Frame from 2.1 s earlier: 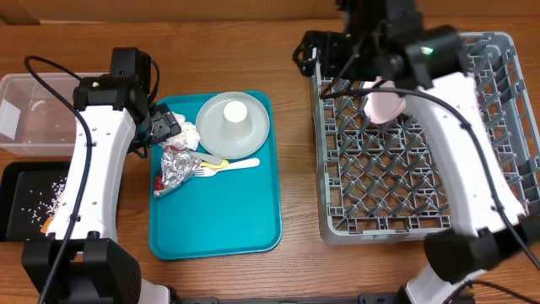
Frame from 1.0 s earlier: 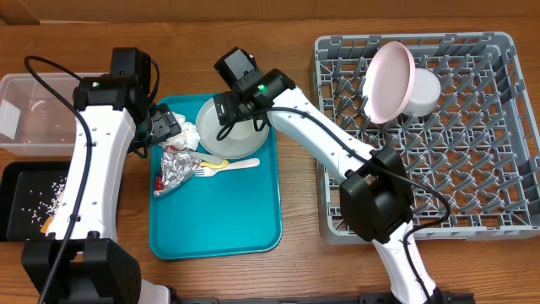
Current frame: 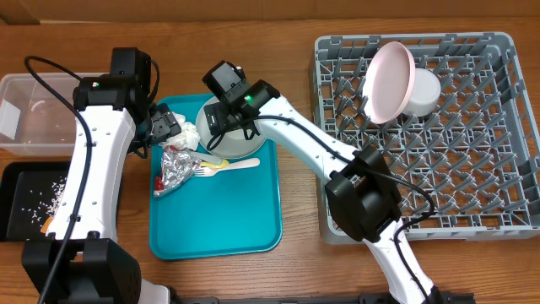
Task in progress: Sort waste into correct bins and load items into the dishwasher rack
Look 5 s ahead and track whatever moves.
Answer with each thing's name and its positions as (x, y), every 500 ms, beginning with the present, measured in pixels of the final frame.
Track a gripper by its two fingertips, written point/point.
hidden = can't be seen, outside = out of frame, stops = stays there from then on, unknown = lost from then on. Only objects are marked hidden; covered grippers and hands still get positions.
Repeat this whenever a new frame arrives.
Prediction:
small white cup: (237, 119) (237, 119) (237, 119) (262, 96) (286, 72) (384, 66) (501, 64) (485, 94) (479, 106) stops
robot's right gripper: (217, 120)/(254, 111) (220, 119)/(250, 112) (225, 123)/(248, 117) (228, 118)/(252, 112) (266, 62)/(294, 60) (420, 24)/(448, 36) (498, 49)/(524, 66) (480, 82)/(504, 97) (471, 93)/(497, 109) (473, 84)/(509, 106) (474, 64)/(508, 91)

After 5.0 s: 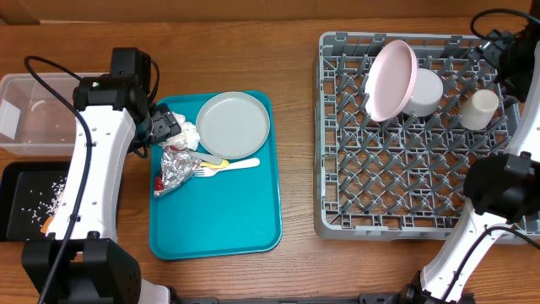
robot's right gripper: (474, 64)/(508, 91) (487, 57)/(511, 74) (501, 99)/(502, 100) (501, 105)/(501, 105) (499, 101)/(500, 102) (498, 101)/(499, 101) (497, 100)/(499, 102) (489, 48)/(490, 50) (362, 18)/(394, 25) (312, 35)/(351, 31) (316, 34)/(356, 30)

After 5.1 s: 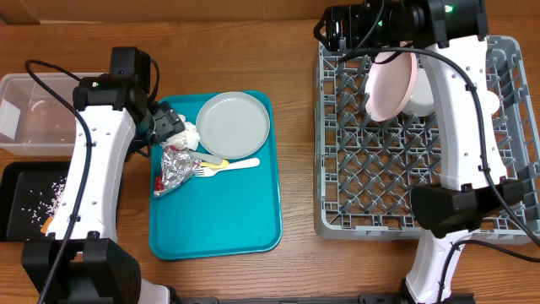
crumpled white napkin: (180, 133) (180, 133) (180, 133) (180, 133) (180, 133) (182, 134) (175, 131) (137, 124) (98, 118) (71, 117) (84, 134)
robot's left gripper: (134, 154)/(173, 131) (156, 131)/(193, 109) (152, 125)/(189, 103) (164, 132)/(198, 112) (173, 135)/(199, 119) (181, 134)/(194, 125) (185, 122)/(185, 122) (178, 102)/(178, 102) (151, 77)/(151, 77) (45, 98)/(50, 92) (36, 115)/(63, 82)

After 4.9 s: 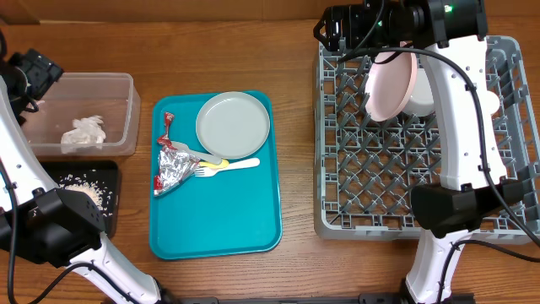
robot's left gripper: (25, 118)/(55, 80) (107, 98)/(127, 81) (144, 124)/(170, 100) (163, 154)/(184, 129) (172, 169)/(187, 147) (171, 160)/(175, 154) (175, 160)/(175, 159) (175, 146)/(175, 146) (158, 168)/(194, 146) (163, 167)/(202, 154) (163, 172)/(198, 162)

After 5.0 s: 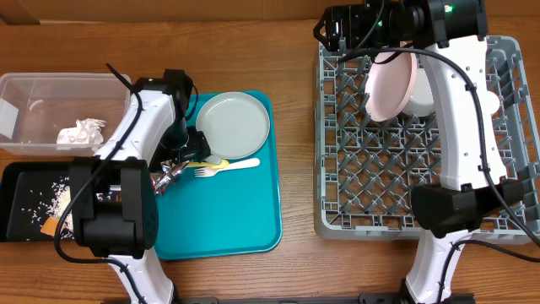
silver foil wrapper: (167, 173) (167, 176) (165, 185) (187, 148) (149, 107) (110, 112) (72, 116) (41, 120) stops
robot's left gripper: (163, 172)/(198, 162) (166, 166)/(187, 159) (176, 166)/(176, 166) (172, 125)/(172, 125) (134, 83)/(134, 83) (33, 77)/(34, 75) (19, 99)/(48, 60) (106, 91)/(132, 69) (136, 95)/(172, 80) (142, 105)/(172, 99) (157, 119)/(182, 117)

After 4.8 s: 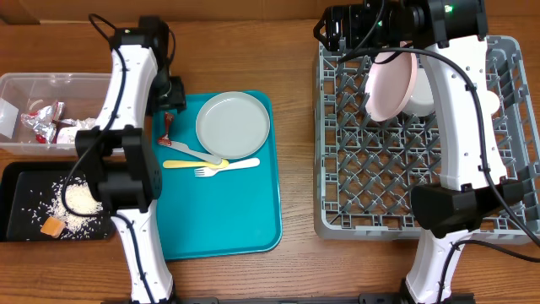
small red wrapper strip: (166, 128) (167, 128) (167, 127) (163, 126) (141, 124) (118, 122) stops
robot's left gripper: (154, 115)/(178, 112) (159, 125)/(183, 123) (172, 128)/(172, 128) (167, 113)/(167, 113) (111, 89)/(111, 89) (71, 113)/(96, 93) (94, 99)/(117, 78) (102, 160)/(138, 132) (93, 175)/(132, 144) (91, 205)/(128, 169) (83, 197)/(120, 161)

